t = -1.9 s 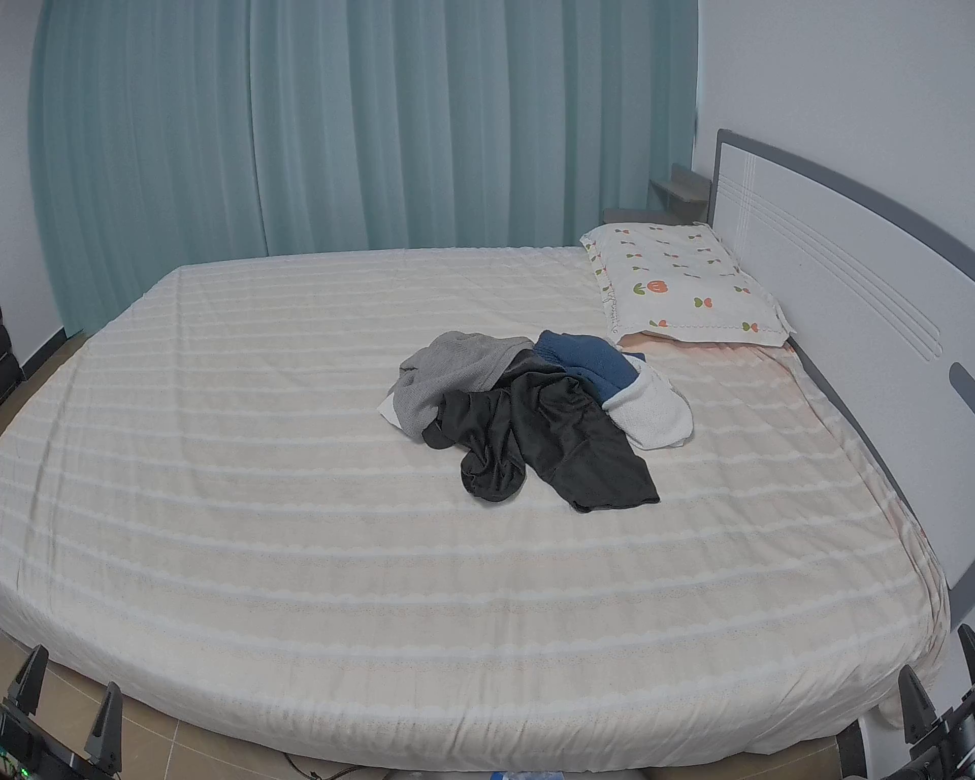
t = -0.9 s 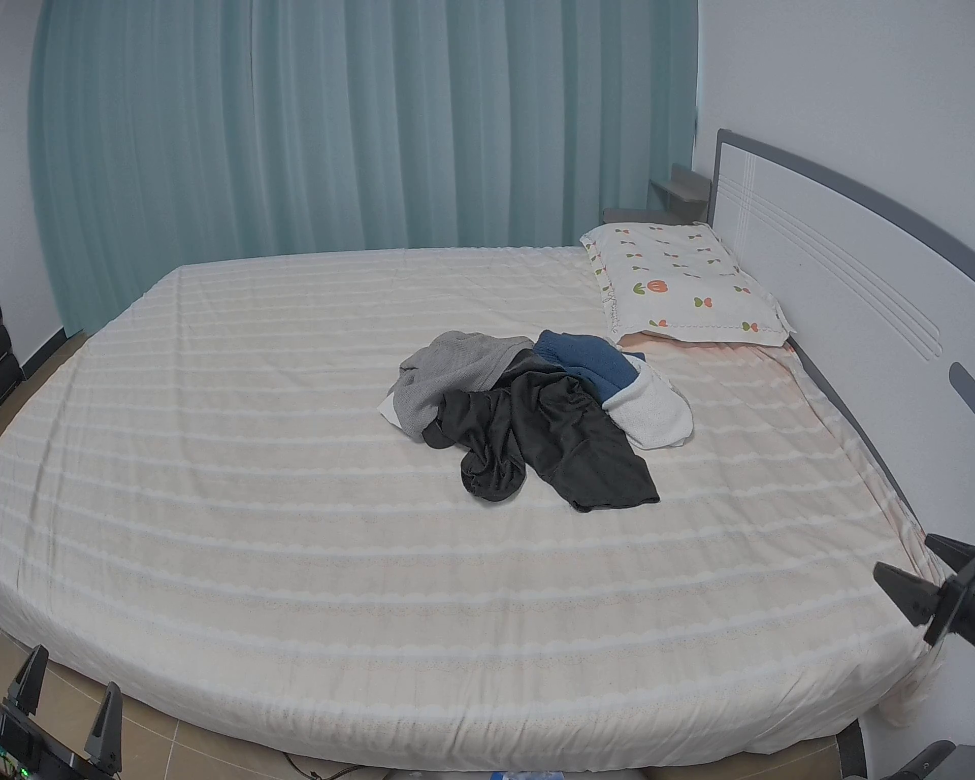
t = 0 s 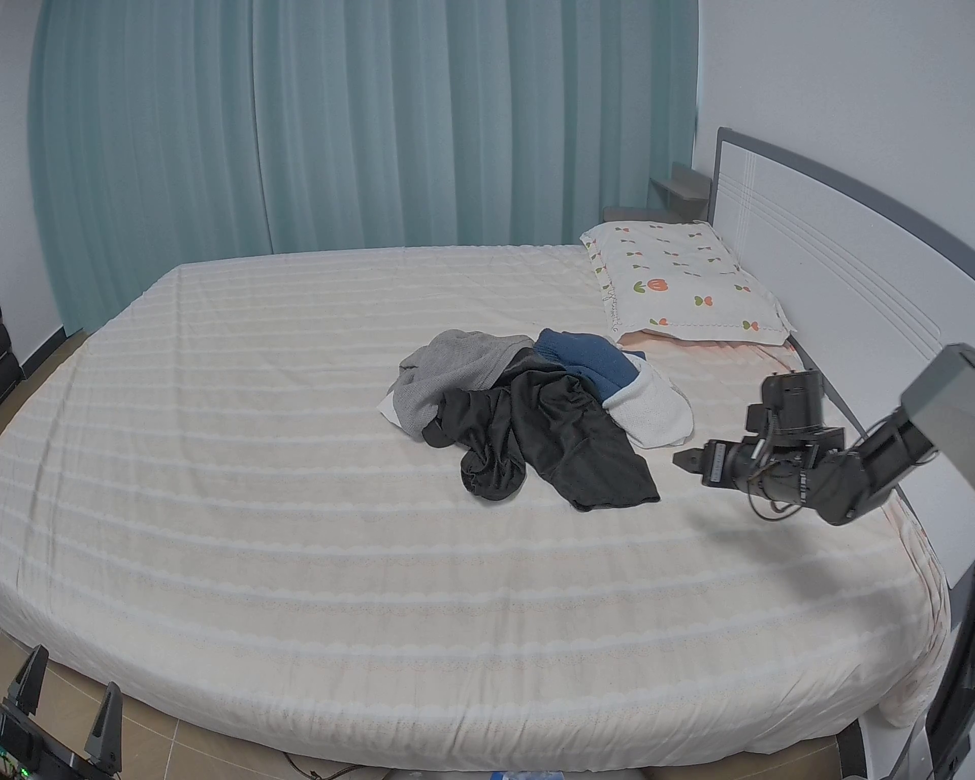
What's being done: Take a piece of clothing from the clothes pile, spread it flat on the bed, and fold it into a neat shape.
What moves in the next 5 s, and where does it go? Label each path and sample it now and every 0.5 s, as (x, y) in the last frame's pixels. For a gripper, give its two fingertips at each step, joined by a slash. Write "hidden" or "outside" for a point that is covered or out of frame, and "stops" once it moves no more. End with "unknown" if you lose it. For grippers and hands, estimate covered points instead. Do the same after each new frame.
black T-shirt: (545, 439) (545, 439) (545, 439) (543, 441) (555, 448) (584, 443) (622, 427) (646, 413) (652, 406) stops
robot's left gripper: (47, 650)/(115, 686) (46, 649)/(115, 686) (46, 649)/(115, 686) (46, 649)/(115, 686) (47, 650)/(115, 686) (48, 649)/(117, 687) (9, 563)/(63, 595) (138, 499)/(211, 522) (331, 535)/(410, 563) (407, 550)/(482, 574) (437, 540)/(507, 557)
robot's right gripper: (666, 449)/(725, 457) (612, 471)/(668, 478) (633, 481)/(636, 482) (632, 485)/(636, 486) (672, 486)/(674, 489) (738, 381)/(740, 385) (768, 289)/(769, 294) (769, 213)/(770, 219) (754, 184)/(756, 190) stops

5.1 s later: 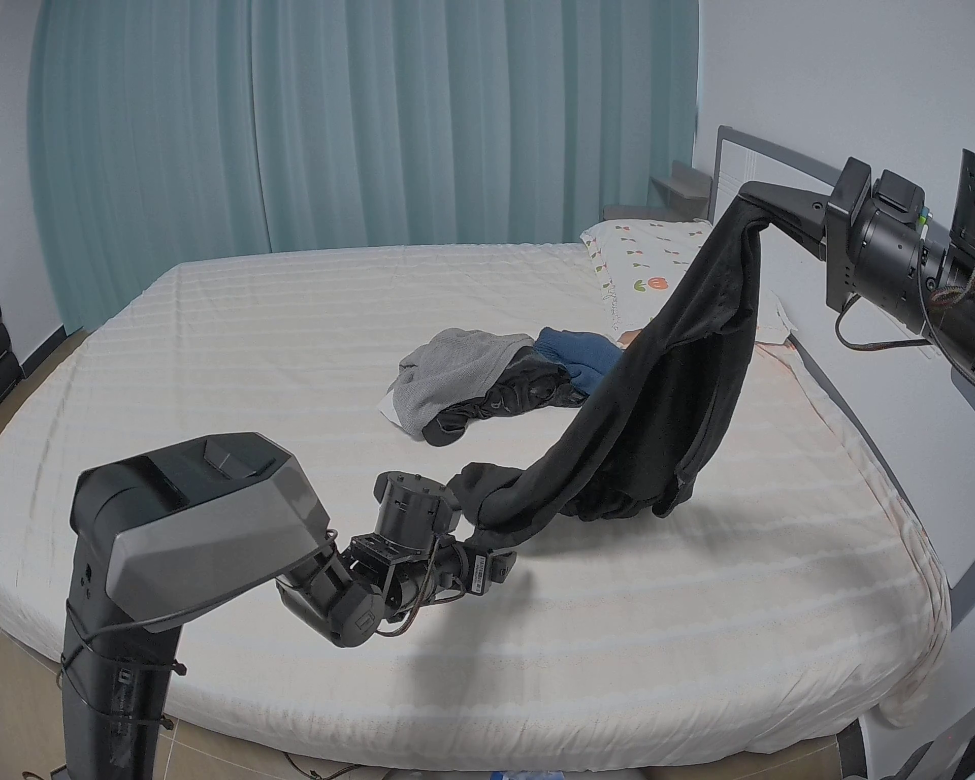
black T-shirt: (651, 404) (651, 407) (652, 414) (652, 421) (656, 403) (658, 386) (657, 383) (658, 378) (658, 381) (658, 414) (633, 444)
robot's left gripper: (440, 537)/(510, 552) (452, 530)/(513, 540) (464, 542)/(468, 543) (426, 467)/(430, 466) (438, 477)/(448, 473) (450, 544)/(526, 542) (478, 542)/(550, 545) (473, 526)/(541, 525) (504, 528)/(509, 528) (476, 494)/(481, 493) (435, 412)/(441, 409)
robot's right gripper: (751, 181)/(752, 186) (752, 188)/(753, 194) (763, 202)/(764, 207) (761, 214)/(762, 219) (764, 170)/(765, 175) (754, 149)/(755, 154) (746, 141)/(747, 147) (745, 135)/(747, 140) (749, 141)/(751, 146) (752, 194)/(753, 199) (748, 263)/(750, 267)

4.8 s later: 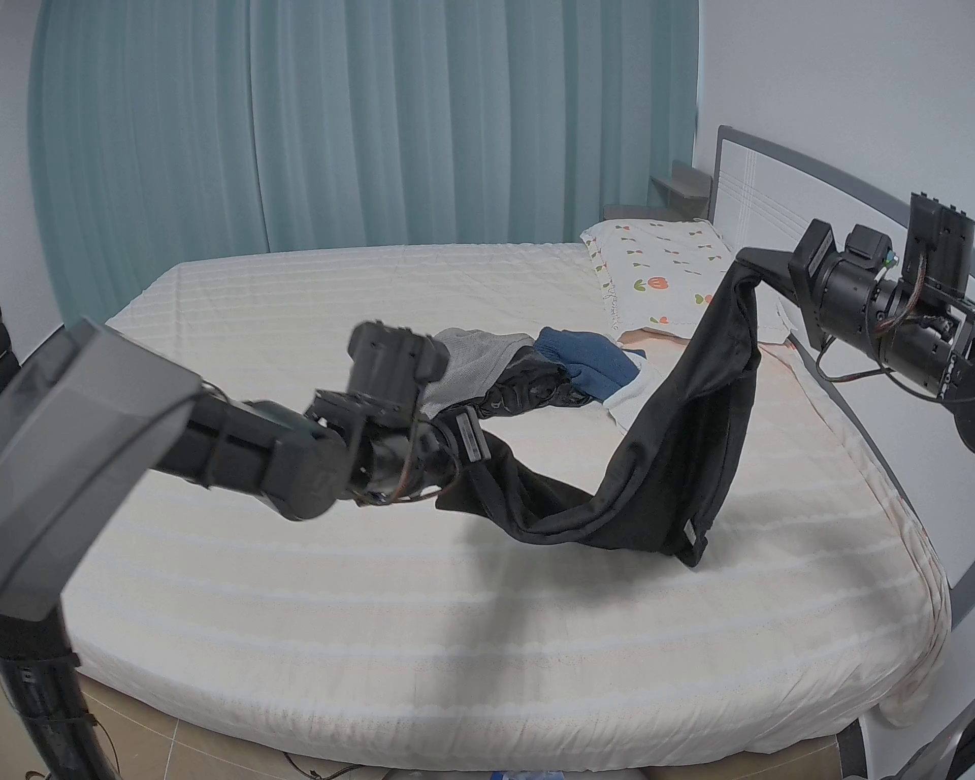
black T-shirt: (643, 451) (617, 434) (587, 484) (541, 532) (541, 536) (541, 524) (551, 519) (562, 514) stops
robot's left gripper: (454, 436)/(459, 434) (400, 403)/(406, 399) (402, 467)/(407, 464) (412, 524)/(417, 520) (416, 527)/(421, 523) (405, 502)/(410, 498) (392, 486)/(397, 481) (382, 475)/(386, 470) (380, 473)/(384, 468) (379, 474)/(383, 470) (370, 475)/(374, 470)
robot's right gripper: (744, 259)/(746, 263) (773, 194)/(775, 198) (747, 298)/(748, 302) (718, 422)/(719, 426) (710, 438)/(711, 442) (723, 419)/(725, 423) (729, 397)/(731, 401) (739, 380)/(741, 384) (743, 373)/(744, 377) (738, 374)/(740, 378) (734, 371)/(735, 375)

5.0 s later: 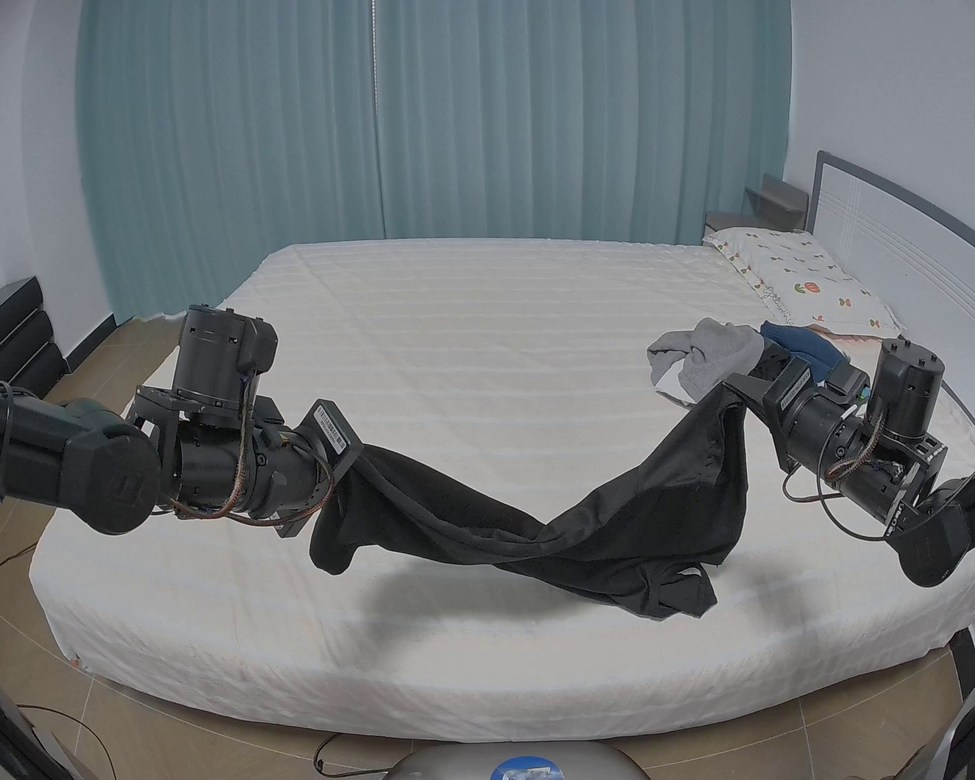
black T-shirt: (565, 521) (569, 522) (581, 513) (608, 467) (624, 451) (639, 459) (632, 484) (608, 522) (593, 553) (590, 564) (588, 567)
robot's left gripper: (370, 475)/(374, 470) (365, 504)/(369, 499) (359, 521)/(363, 517) (355, 522)/(360, 517) (344, 528)/(349, 522) (362, 522)/(367, 516) (395, 481)/(399, 476) (406, 499)/(409, 495) (370, 539)/(411, 488) (358, 510)/(402, 456) (373, 513)/(419, 465)
robot's right gripper: (734, 371)/(735, 375) (752, 375)/(753, 380) (803, 326)/(804, 331) (845, 196)/(846, 202) (876, 154)/(877, 161) (866, 105)/(866, 112) (748, 154)/(749, 160) (688, 231)/(690, 235) (678, 287)/(680, 290) (676, 319)/(679, 322) (680, 336)/(682, 339)

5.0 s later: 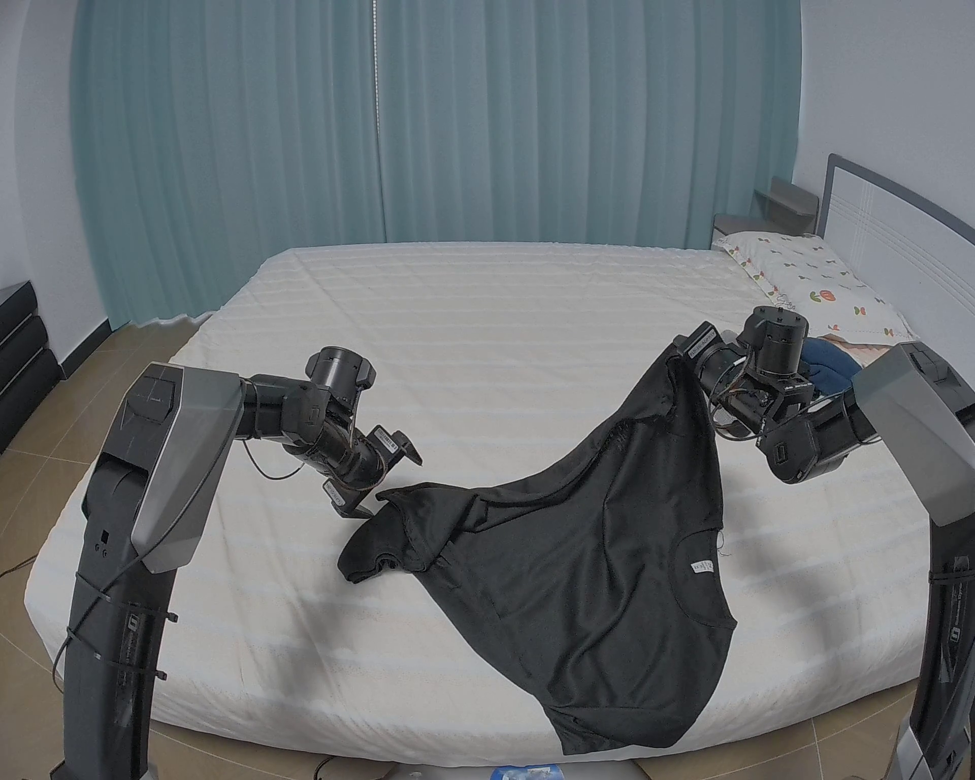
black T-shirt: (588, 567) (588, 567) (567, 542) (541, 501) (548, 545) (545, 551) (545, 551) (545, 551) (545, 551) (543, 553) (537, 556)
robot's left gripper: (373, 513)/(419, 465) (394, 494)/(397, 492) (334, 411)/(336, 408) (290, 383)/(292, 380) (304, 429)/(319, 398) (299, 463)/(327, 408) (296, 537)/(335, 484) (315, 566)/(363, 520) (333, 546)/(342, 540) (309, 558)/(312, 556) (271, 559)/(274, 557)
robot's right gripper: (680, 336)/(682, 339) (680, 340)/(682, 343) (685, 329)/(687, 332) (680, 277)/(682, 280) (649, 336)/(667, 360) (657, 401)/(691, 441) (687, 480)/(722, 522) (698, 524)/(731, 566) (689, 539)/(724, 580) (685, 579)/(730, 607) (704, 591)/(712, 595)

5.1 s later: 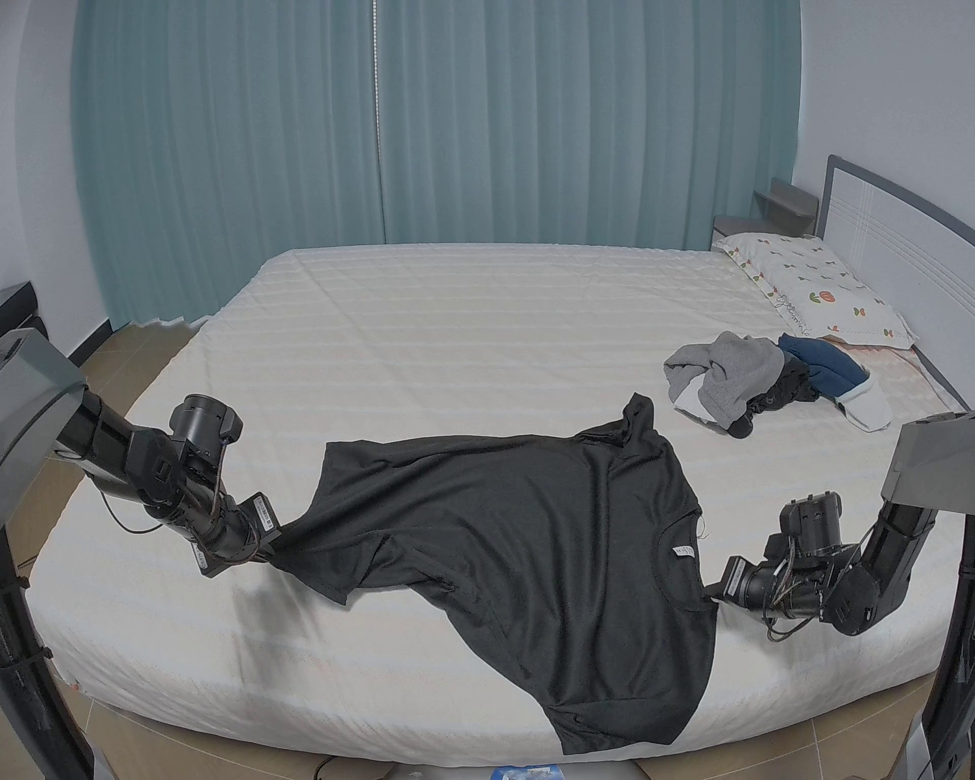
black T-shirt: (536, 556) (529, 558) (522, 560) (516, 562) (517, 553) (515, 543) stops
robot's left gripper: (265, 558)/(268, 556) (244, 559)/(247, 557) (230, 562)/(233, 560) (218, 564)/(222, 562) (219, 561)/(222, 560) (227, 567)/(238, 561) (222, 581)/(271, 541) (210, 587)/(257, 545) (240, 524)/(283, 476) (283, 498)/(322, 450) (285, 495)/(324, 452)
robot's right gripper: (711, 573)/(714, 575) (724, 506)/(732, 513) (689, 564)/(731, 593) (695, 604)/(698, 605) (725, 513)/(728, 515) (718, 498)/(726, 504) (720, 475)/(753, 515) (729, 480)/(761, 519) (726, 485)/(758, 526) (717, 492)/(749, 533) (708, 505)/(738, 549)

